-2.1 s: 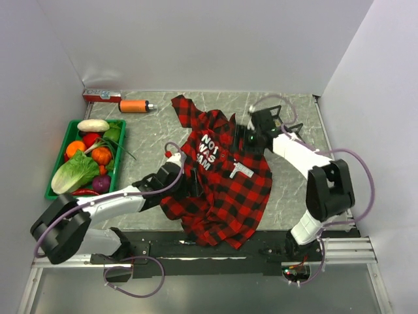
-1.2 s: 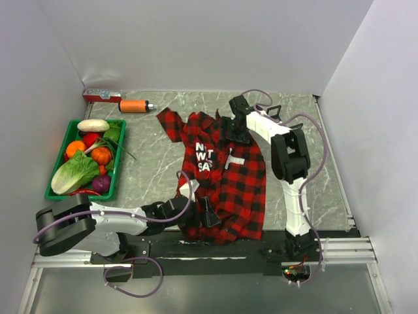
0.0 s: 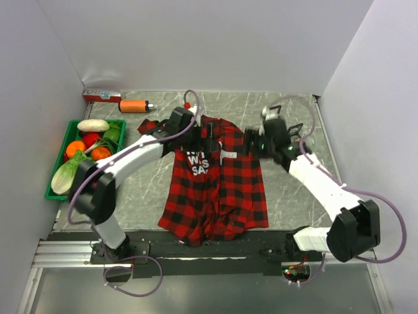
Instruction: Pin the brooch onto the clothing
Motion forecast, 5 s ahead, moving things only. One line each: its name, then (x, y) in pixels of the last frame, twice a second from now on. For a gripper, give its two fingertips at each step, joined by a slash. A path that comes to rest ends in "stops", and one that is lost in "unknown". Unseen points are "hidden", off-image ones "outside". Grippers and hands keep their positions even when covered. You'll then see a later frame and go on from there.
red and black plaid shirt: (212, 178) (212, 178) (212, 178) (212, 178) (205, 173) (209, 165) stops
robot's left gripper: (198, 148)/(217, 149) (203, 156)/(222, 161) (202, 161)/(217, 165) (208, 163)/(211, 164) (196, 156)/(197, 156) (197, 144)/(198, 144) (193, 146)/(194, 146) (187, 146)/(192, 146) (180, 150)/(200, 152) (161, 190)/(181, 187) (170, 201)/(182, 198)
robot's right gripper: (241, 151)/(259, 152) (254, 188)/(271, 191) (258, 194)/(271, 197) (257, 195)/(264, 196) (264, 177)/(264, 177) (278, 151)/(278, 151) (277, 174)/(277, 174) (248, 185)/(261, 185) (235, 189)/(243, 188) (235, 185)/(238, 185) (237, 184)/(237, 184)

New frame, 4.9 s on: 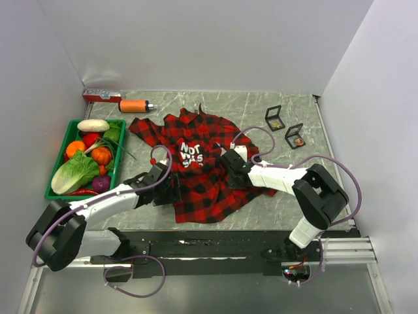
red and black plaid shirt: (206, 164) (206, 164) (209, 170) (210, 172) (209, 172) (209, 173) (209, 173) (208, 174) (207, 175) (199, 180) (196, 183)
robot's left gripper: (167, 201)/(182, 199) (180, 197)/(180, 197) (154, 183)/(155, 183) (143, 185)/(143, 185) (141, 183)/(141, 183) (139, 177)/(139, 177) (131, 177)/(149, 166) (183, 157)/(204, 157) (192, 162)/(205, 164) (182, 176)/(182, 176) (170, 175)/(187, 175)
robot's right gripper: (237, 184)/(237, 184) (238, 177)/(238, 177) (267, 161)/(267, 161) (299, 165)/(299, 165) (315, 171)/(315, 171) (328, 167)/(328, 167) (332, 164)/(332, 164) (328, 161)/(328, 161) (324, 162)/(324, 162) (328, 152)/(328, 152) (328, 173)/(328, 173)

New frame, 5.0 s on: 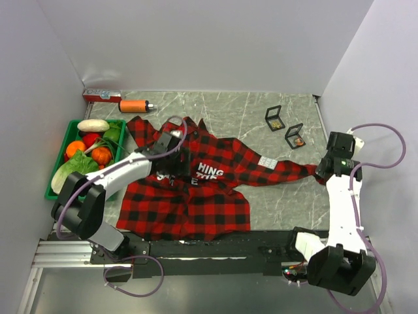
red and black plaid shirt: (196, 183) (196, 183) (196, 183) (196, 183) (197, 181) (198, 176) stops
robot's left gripper: (170, 173)/(189, 173) (186, 119)/(207, 120) (186, 126)/(204, 128) (200, 121)/(208, 123) (198, 122)/(198, 122) (187, 99)/(188, 99) (190, 94)/(194, 94) (185, 94)/(205, 95) (209, 139)/(229, 142) (154, 126)/(176, 126) (140, 139)/(163, 139)
robot's right gripper: (328, 175)/(328, 175) (326, 185)/(326, 185) (324, 184)/(324, 184) (324, 184)/(324, 184) (327, 185)/(327, 185) (330, 188)/(330, 188) (332, 181)/(338, 184) (317, 162)/(333, 170) (276, 165)/(292, 170) (240, 169)/(254, 171) (233, 172)/(241, 174)

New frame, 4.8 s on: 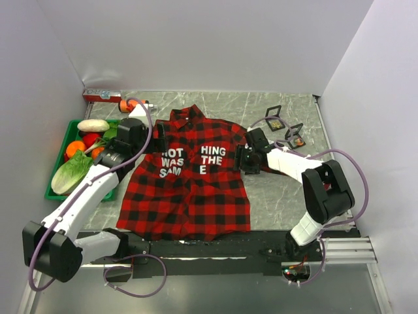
red and black plaid shirt: (200, 175) (200, 175) (211, 176) (216, 176) stops
robot's left gripper: (143, 140)/(166, 140) (139, 139)/(163, 139) (139, 139)/(163, 138) (143, 142)/(165, 141) (144, 139)/(158, 133) (150, 137)/(157, 134) (153, 134)/(153, 134) (163, 140)/(163, 140) (157, 162)/(176, 155) (147, 129)/(167, 124) (141, 129)/(160, 123)
robot's right gripper: (233, 171)/(245, 173) (238, 174)/(238, 174) (259, 176)/(259, 176) (261, 172)/(272, 175) (237, 162)/(249, 162) (242, 168)/(255, 167) (246, 171)/(259, 171) (244, 175)/(257, 175) (243, 177)/(256, 176) (242, 176)/(255, 176) (244, 180)/(257, 180)

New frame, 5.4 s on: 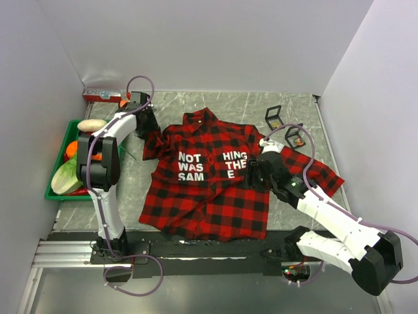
robot's left gripper: (144, 134)/(155, 130) (141, 145)/(141, 145) (137, 184)/(146, 174) (127, 152)/(142, 141) (127, 146)/(141, 137) (124, 153)/(140, 144) (127, 156)/(140, 148) (130, 159)/(133, 158) (108, 151)/(111, 148) (82, 176)/(87, 168) (76, 160)/(94, 140)

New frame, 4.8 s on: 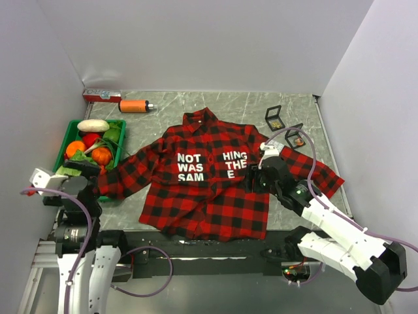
red and black plaid shirt: (210, 178) (210, 178) (210, 178) (209, 177) (205, 174) stops
robot's left gripper: (70, 184)/(83, 160) (131, 147)/(150, 139) (172, 133)/(184, 132) (170, 135)/(178, 134) (165, 120)/(172, 118) (166, 118)/(184, 115) (215, 162)/(233, 169) (217, 197)/(234, 207) (216, 201)/(233, 213) (185, 131)/(206, 134) (183, 135)/(204, 139)
robot's right gripper: (242, 183)/(255, 182) (235, 173)/(249, 171) (230, 171)/(243, 169) (225, 171)/(238, 170) (218, 165)/(234, 164) (242, 154)/(258, 156) (260, 157)/(273, 160) (262, 159)/(274, 163) (264, 157)/(278, 162) (289, 136)/(304, 141) (292, 140)/(306, 145)

